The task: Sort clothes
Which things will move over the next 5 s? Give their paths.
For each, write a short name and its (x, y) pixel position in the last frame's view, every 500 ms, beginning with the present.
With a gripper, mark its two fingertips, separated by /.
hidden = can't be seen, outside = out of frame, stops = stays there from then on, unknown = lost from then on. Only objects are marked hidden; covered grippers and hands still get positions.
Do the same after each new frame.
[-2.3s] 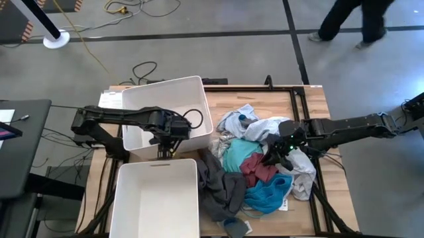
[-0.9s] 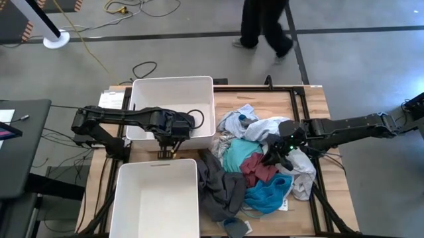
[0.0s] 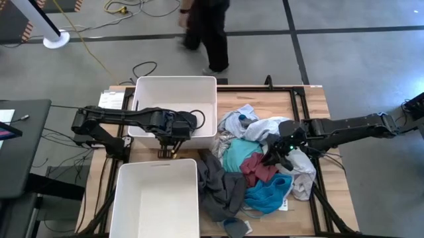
robot's left gripper: (170, 139)/(170, 139) (169, 132)/(169, 133) (168, 134)/(168, 134) (169, 135)/(168, 140) (169, 134)/(168, 143) (172, 132)/(171, 140) (179, 134)/(178, 143) (178, 151)/(178, 161) (172, 160)/(171, 170) (171, 167)/(170, 172) (175, 159)/(175, 166)

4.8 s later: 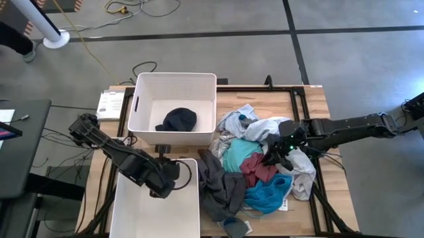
white plastic bin: (156, 201) (156, 201) (156, 200) (157, 204) (158, 206) stops
robot's left gripper: (172, 167)/(172, 171) (175, 153)/(174, 163) (175, 161)/(174, 167) (176, 169)/(175, 170) (174, 174)/(174, 174) (172, 178)/(172, 178) (172, 178)/(172, 180) (175, 172)/(173, 182) (191, 163)/(188, 175) (213, 163)/(209, 174) (221, 168)/(217, 179)

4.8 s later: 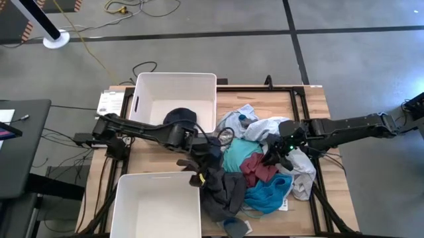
large dark gray garment: (218, 187) (218, 187) (218, 187) (218, 187) (218, 187) (218, 186) (223, 180) (216, 157) (203, 136) (195, 126) (191, 126)
robot's left gripper: (218, 168)/(214, 178) (225, 174)/(221, 184) (231, 174)/(228, 184) (230, 177)/(228, 187) (231, 183)/(230, 184) (232, 178)/(232, 178) (233, 154)/(233, 154) (218, 130)/(218, 130) (190, 101)/(190, 101) (177, 87)/(177, 87) (177, 84)/(177, 84)
robot's right gripper: (263, 165)/(262, 162) (263, 165)/(262, 162) (264, 165)/(262, 162) (264, 166)/(262, 162) (264, 165)/(262, 162) (264, 165)/(262, 162) (264, 165)/(262, 162) (264, 166)/(262, 162) (263, 164)/(262, 161) (256, 161)/(254, 158) (253, 159)/(251, 155)

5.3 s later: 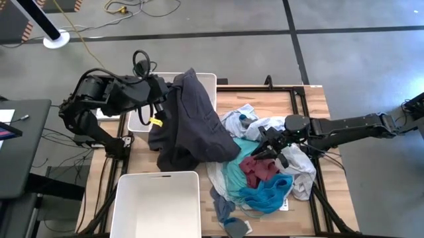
large dark gray garment: (191, 126) (191, 126) (191, 126) (191, 126) (191, 126) (191, 128) (191, 131) (190, 134) (189, 135) (189, 132) (189, 129)
robot's left gripper: (176, 86)/(176, 86) (175, 86)/(175, 86) (175, 86)/(175, 86) (175, 87)/(176, 88) (175, 88)/(175, 88) (177, 89)/(177, 89) (172, 82)/(173, 83) (168, 79)/(174, 90) (177, 117)/(178, 128) (179, 119)/(177, 128) (177, 117)/(176, 121)
robot's right gripper: (253, 159)/(251, 155) (249, 153)/(248, 148) (239, 156)/(238, 152) (238, 152)/(238, 144) (235, 161)/(233, 150) (227, 161)/(227, 161) (215, 139)/(215, 139) (192, 109)/(192, 109) (183, 85)/(183, 85) (187, 84)/(187, 84) (188, 84)/(188, 84)

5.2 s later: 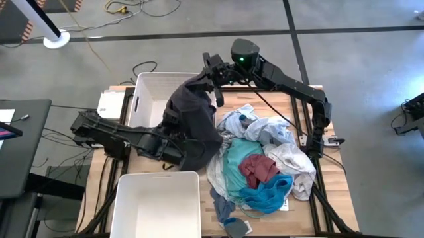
large dark gray garment: (189, 128) (189, 129) (188, 130) (191, 132) (194, 134) (181, 118) (171, 99) (176, 93) (178, 97) (178, 103) (178, 105)
robot's left gripper: (175, 118)/(175, 118) (167, 107)/(167, 107) (162, 109)/(166, 119) (168, 108)/(175, 120) (183, 117)/(183, 118) (166, 96)/(166, 96) (156, 63)/(156, 63) (166, 48)/(166, 48) (175, 67)/(175, 67) (176, 94)/(177, 98) (176, 94)/(180, 105)
robot's right gripper: (188, 85)/(188, 85) (194, 88)/(194, 87) (193, 89)/(192, 87) (193, 94)/(193, 93) (196, 97)/(195, 96) (204, 108)/(203, 103) (202, 117)/(200, 105) (208, 133)/(206, 122) (221, 153)/(218, 143) (238, 177)/(234, 166) (250, 184)/(246, 172)

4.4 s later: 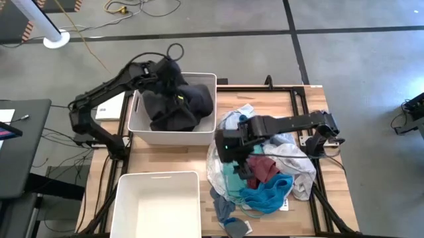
maroon garment: (258, 170) (258, 170) (258, 170) (258, 170) (258, 170) (258, 170) (258, 170) (257, 169) (254, 167) (243, 156) (224, 134)
bright blue garment: (268, 194) (268, 194) (268, 194) (268, 194) (268, 194) (268, 194) (268, 194) (268, 194) (268, 193) (269, 196) (271, 204)
robot's left gripper: (177, 92)/(178, 94) (176, 96)/(179, 107) (172, 85)/(177, 96) (178, 99)/(179, 104) (179, 104)/(180, 107) (187, 97)/(187, 100) (185, 128)/(185, 133) (170, 160)/(169, 166) (165, 190)/(165, 195) (164, 201)/(164, 205) (157, 196)/(158, 200)
robot's right gripper: (235, 174)/(231, 163) (249, 184)/(245, 172) (253, 184)/(250, 171) (259, 195)/(257, 181) (257, 195)/(255, 180) (259, 190)/(259, 176) (262, 181)/(262, 168) (261, 170)/(262, 159) (259, 159)/(259, 158) (244, 151)/(244, 151) (224, 120)/(224, 120)

